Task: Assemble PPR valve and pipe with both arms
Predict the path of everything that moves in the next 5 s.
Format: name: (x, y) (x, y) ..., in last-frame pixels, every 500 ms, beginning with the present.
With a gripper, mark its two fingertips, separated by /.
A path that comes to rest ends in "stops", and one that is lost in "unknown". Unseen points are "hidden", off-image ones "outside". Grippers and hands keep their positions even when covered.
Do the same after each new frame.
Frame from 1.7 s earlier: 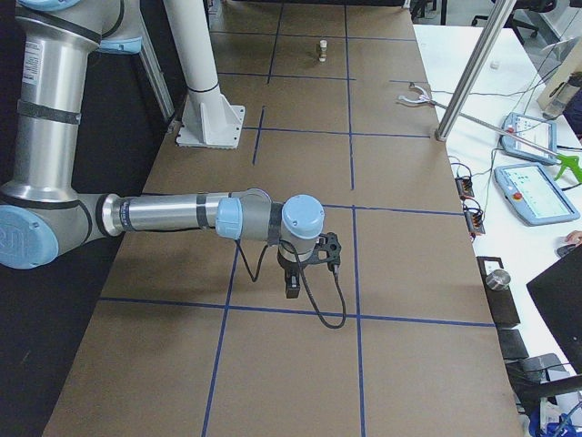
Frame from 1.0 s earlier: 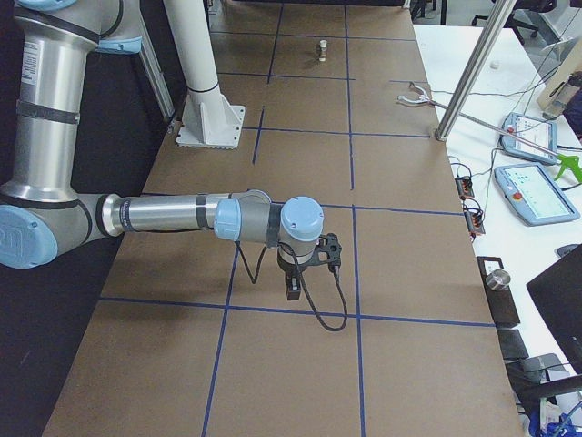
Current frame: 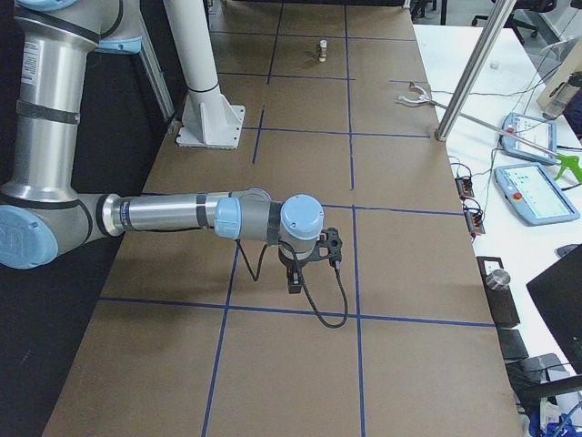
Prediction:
white and brass PPR valve: (322, 51) (322, 51) (322, 51) (322, 51) (322, 51) (322, 51) (322, 51) (322, 55) (318, 80) (315, 102) (316, 114)
robot's left gripper: outside/(321, 2) (323, 16)/(321, 24) (324, 30)/(321, 38) (324, 35)/(321, 43) (324, 38)/(321, 46) (325, 39)/(322, 47) (324, 41)/(322, 47) (326, 40)/(324, 44) (323, 61)/(323, 64) (315, 98)/(315, 102) (317, 110)/(318, 115)
robot's right gripper: (290, 254)/(292, 285) (294, 251)/(298, 282) (294, 252)/(299, 283) (294, 252)/(299, 283) (294, 252)/(299, 283) (294, 252)/(299, 283) (294, 251)/(299, 283) (294, 251)/(299, 283) (294, 251)/(299, 282) stops

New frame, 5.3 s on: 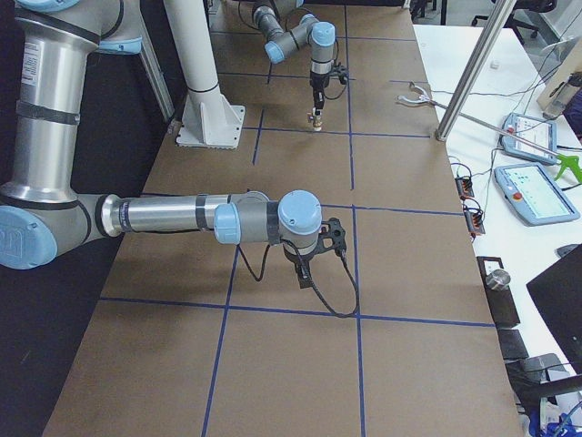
small metal pipe fitting: hidden hidden hidden hidden hidden hidden (310, 247) (310, 247) (310, 247) (312, 232) (315, 203)
robot's left gripper: (316, 111)/(317, 116) (312, 114)/(313, 119) (312, 114)/(313, 119) (312, 113)/(313, 120) (312, 109)/(313, 119) (310, 89)/(311, 98) (309, 79)/(310, 86) stops
robot's right gripper: (296, 249)/(303, 279) (296, 249)/(303, 279) (296, 249)/(303, 279) (296, 249)/(303, 280) (296, 248)/(302, 279) (299, 235)/(304, 264) (299, 223)/(301, 249) (299, 226)/(301, 250) (303, 231)/(305, 253) (305, 236)/(307, 252) (306, 238)/(307, 244)

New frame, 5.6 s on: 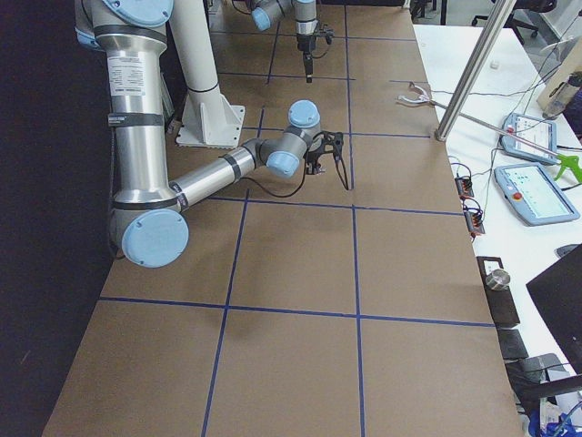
small metal pipe fitting: (318, 169) (318, 148) (318, 127) (317, 106) (317, 107) (316, 109) (315, 110) (315, 110) (315, 110) hidden hidden
robot's left gripper: (308, 76)/(309, 84) (305, 71)/(306, 79) (304, 70)/(305, 77) (304, 70)/(305, 78) (304, 70)/(305, 78) (304, 70)/(305, 78) (304, 70)/(305, 78) (304, 70)/(305, 78) (305, 69)/(306, 77) (311, 62)/(311, 69) (319, 40)/(316, 49)
robot's right gripper: (315, 166)/(314, 173) (313, 107)/(311, 113) (314, 96)/(312, 101) (315, 100)/(313, 105) (315, 102)/(312, 107) (315, 104)/(313, 109) (315, 105)/(312, 110) (315, 102)/(310, 112) (318, 92)/(311, 108) (317, 109)/(309, 129) (316, 164)/(313, 186)

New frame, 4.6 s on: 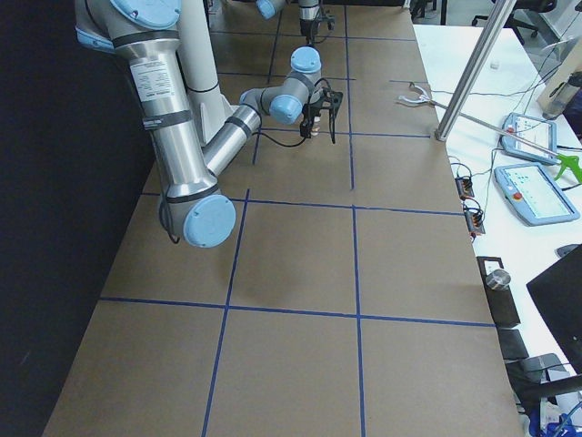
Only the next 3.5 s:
robot's left gripper: (312, 59)/(311, 67) (321, 37)/(317, 46) (332, 17)/(326, 27) outside outside outside stops
robot's right gripper: (317, 117)/(309, 137) (317, 172)/(314, 195) (322, 230)/(324, 258) (316, 270)/(321, 302) (312, 269)/(318, 302) (309, 269)/(314, 302) stops

